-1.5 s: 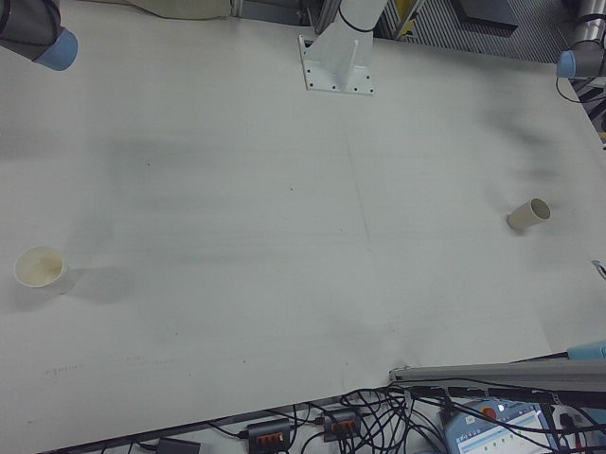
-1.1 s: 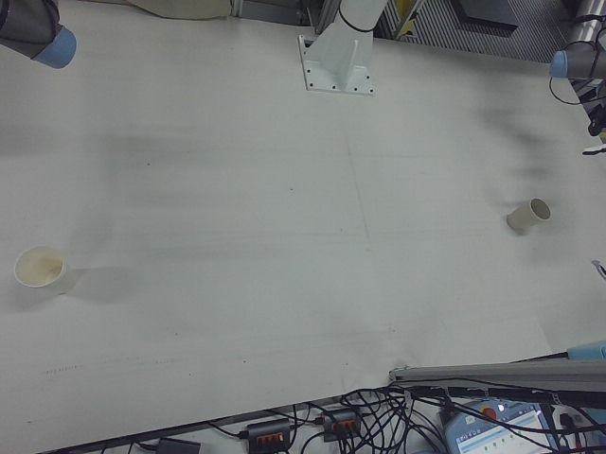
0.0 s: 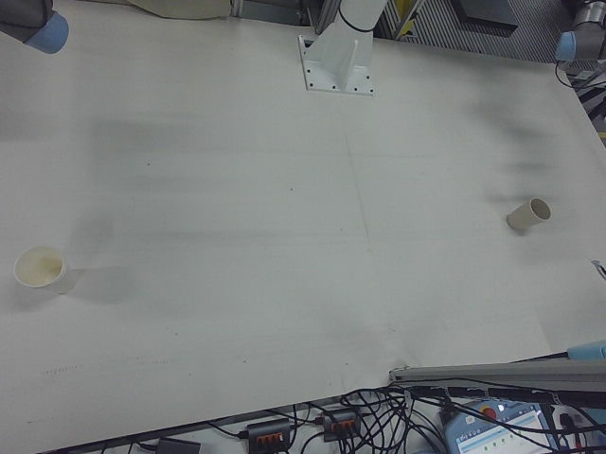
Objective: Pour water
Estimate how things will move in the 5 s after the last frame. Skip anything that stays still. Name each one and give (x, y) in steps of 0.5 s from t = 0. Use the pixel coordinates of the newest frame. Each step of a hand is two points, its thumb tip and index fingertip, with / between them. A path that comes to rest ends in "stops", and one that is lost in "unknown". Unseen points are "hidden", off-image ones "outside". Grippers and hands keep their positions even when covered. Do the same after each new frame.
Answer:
right robot hand: outside outside outside (572, 149)/(604, 201) (548, 165)/(599, 221) (540, 173)/(595, 229) (537, 177)/(592, 233) (534, 182)/(588, 238) (522, 179)/(572, 236) (522, 179)/(570, 236) (520, 185)/(568, 240)

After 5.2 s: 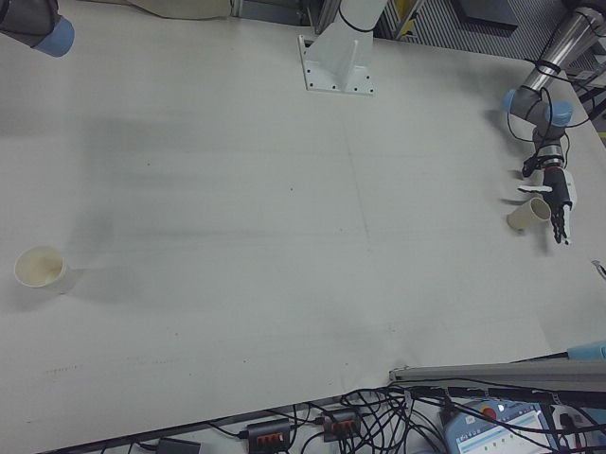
right robot hand: (518, 188)/(567, 242) (516, 190)/(565, 244) (513, 192)/(563, 246) (511, 193)/(559, 247) (508, 194)/(545, 239) (504, 196)/(532, 231) (503, 198)/(524, 225) (506, 203)/(527, 223) (507, 206)/(529, 221) stops

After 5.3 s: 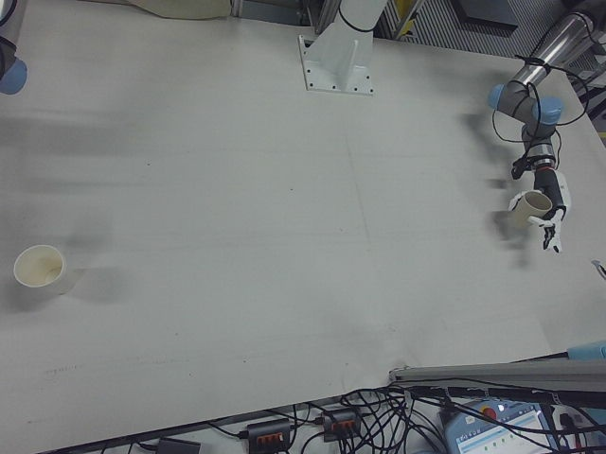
left robot hand: outside outside (39, 241)/(0, 320) (47, 234)/(7, 318) (56, 225)/(15, 317) (61, 227)/(19, 316) (65, 229)/(22, 315) (72, 231)/(32, 313) (84, 237)/(49, 313) (89, 243)/(63, 305) (83, 247)/(70, 286)

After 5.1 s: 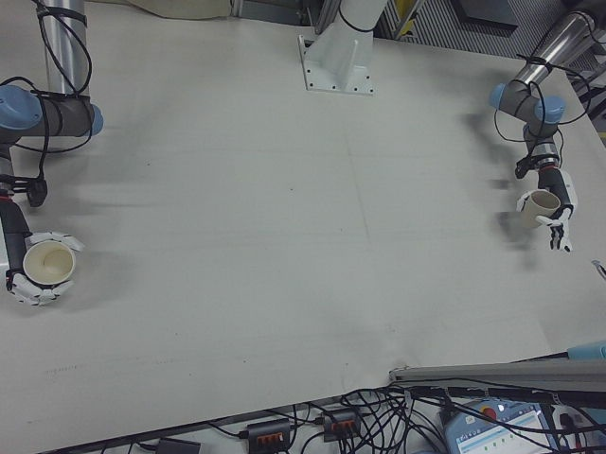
white paper cup: (50, 264) (49, 248) (62, 235) (78, 223) (168, 199) (248, 177) (276, 164) (303, 152) (328, 143) (340, 154) (345, 158)
beige paper cup: (540, 208) (541, 206) (532, 203) (521, 201) (485, 206) (450, 208) (428, 202) (407, 195) (386, 188) (376, 184) (368, 182)
left robot hand: (82, 248)/(72, 282) (84, 234)/(70, 268) (99, 224)/(82, 258) (118, 216)/(98, 250) (192, 183)/(188, 232) (259, 154)/(268, 214) (286, 145)/(293, 200) (313, 135)/(319, 185) (337, 129)/(342, 175) (349, 137)/(351, 187) (355, 140)/(351, 192)
right robot hand: (518, 209)/(537, 219) (520, 207)/(539, 214) (511, 204)/(529, 211) (499, 202)/(516, 208) (465, 205)/(477, 214) (433, 206)/(440, 217) (412, 200)/(417, 209) (390, 193)/(394, 202) (371, 187)/(373, 196) (361, 183)/(363, 194) (354, 180)/(356, 192)

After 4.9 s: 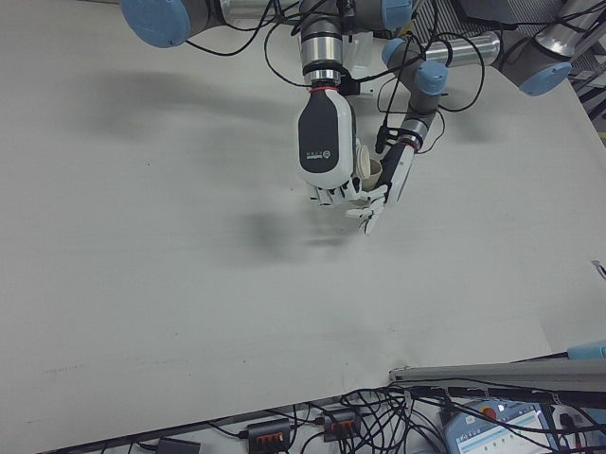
white paper cup: (348, 162) (333, 147) (293, 142) (252, 136) (212, 131) (146, 162) (81, 193) (52, 202) (23, 211) (7, 215) (5, 214)
beige paper cup: (367, 181) (372, 185) (401, 191) (430, 198) (459, 204) (487, 211) (515, 217) (525, 221) (535, 226) (541, 226) (540, 224)
left robot hand: (358, 144)/(357, 197) (345, 129)/(333, 180) (311, 130)/(294, 177) (277, 131)/(254, 174) (243, 131)/(215, 170) (179, 157)/(157, 193) (117, 183)/(99, 216) (86, 194)/(67, 223) (55, 204)/(34, 230) (37, 210)/(15, 233) (35, 210)/(14, 233)
right robot hand: (353, 180)/(356, 193) (356, 182)/(358, 190) (385, 188)/(388, 198) (413, 194)/(418, 205) (441, 200)/(449, 212) (468, 207)/(478, 219) (494, 213)/(506, 225) (505, 218)/(518, 230) (516, 223)/(529, 235) (522, 220)/(534, 237) (528, 210)/(539, 239)

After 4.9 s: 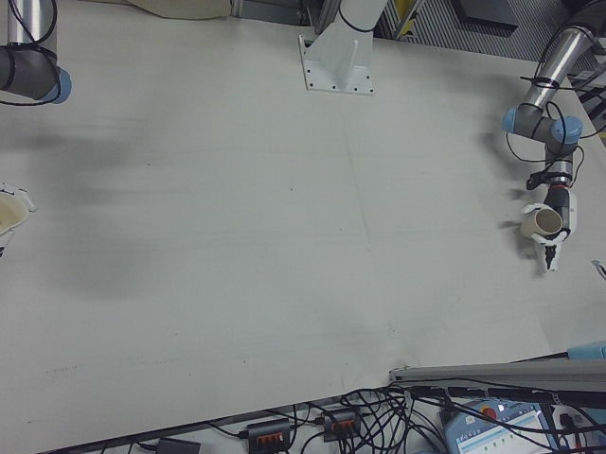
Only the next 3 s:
white paper cup: (6, 214) (5, 214) (4, 218) (7, 246) (15, 269) (44, 269) (64, 269)
left robot hand: (35, 210)/(14, 233) (34, 210)/(13, 234) (33, 213)/(13, 238) (36, 242)/(15, 267) (42, 259)/(19, 291) (60, 232)/(36, 293) (72, 213)/(48, 294)
right robot hand: (523, 211)/(532, 236) (544, 206)/(558, 251) (562, 201)/(580, 265) outside outside outside outside

